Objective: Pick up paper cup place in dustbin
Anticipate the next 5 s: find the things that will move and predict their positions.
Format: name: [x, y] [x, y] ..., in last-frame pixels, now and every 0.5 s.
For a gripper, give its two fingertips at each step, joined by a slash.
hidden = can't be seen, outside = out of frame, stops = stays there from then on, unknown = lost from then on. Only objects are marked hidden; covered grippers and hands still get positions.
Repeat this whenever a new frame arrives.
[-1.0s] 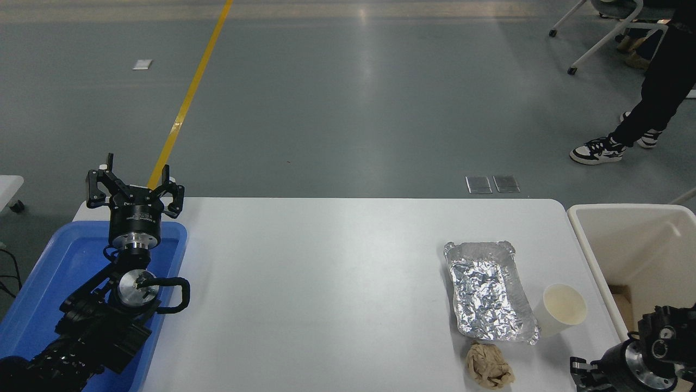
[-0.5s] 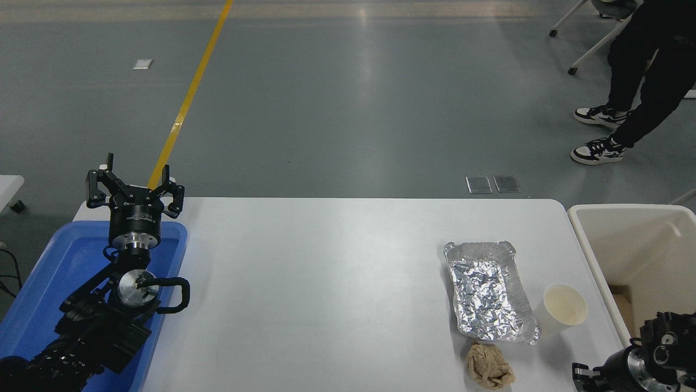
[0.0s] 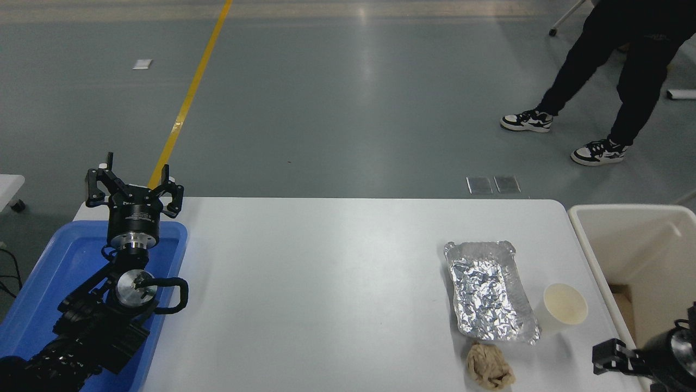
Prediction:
robot's right gripper: [595, 374]/outside [620, 297]/[678, 321] [585, 212]/[647, 221] [527, 199]/[590, 191] [486, 232]/[550, 226] [523, 246]/[586, 236] [578, 260]/[637, 250] [582, 289]/[634, 286] [580, 302]/[620, 301] [584, 308]/[591, 308] [586, 300]/[586, 300]

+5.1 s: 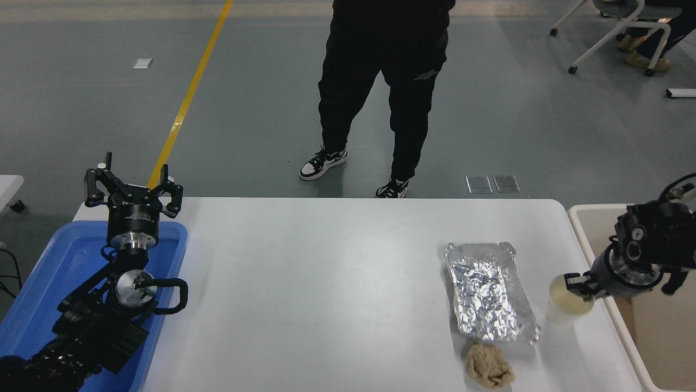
white paper cup: [569, 299] [612, 245] [662, 205] hidden hidden hidden [666, 293] hidden hidden hidden hidden
robot's right gripper: [589, 296]/[589, 296] [635, 242]/[635, 242] [689, 189]/[689, 189] outside outside outside [666, 284]/outside [662, 240]/outside [593, 218]/[654, 224] [526, 222]/[588, 223] [525, 235]/[588, 234]

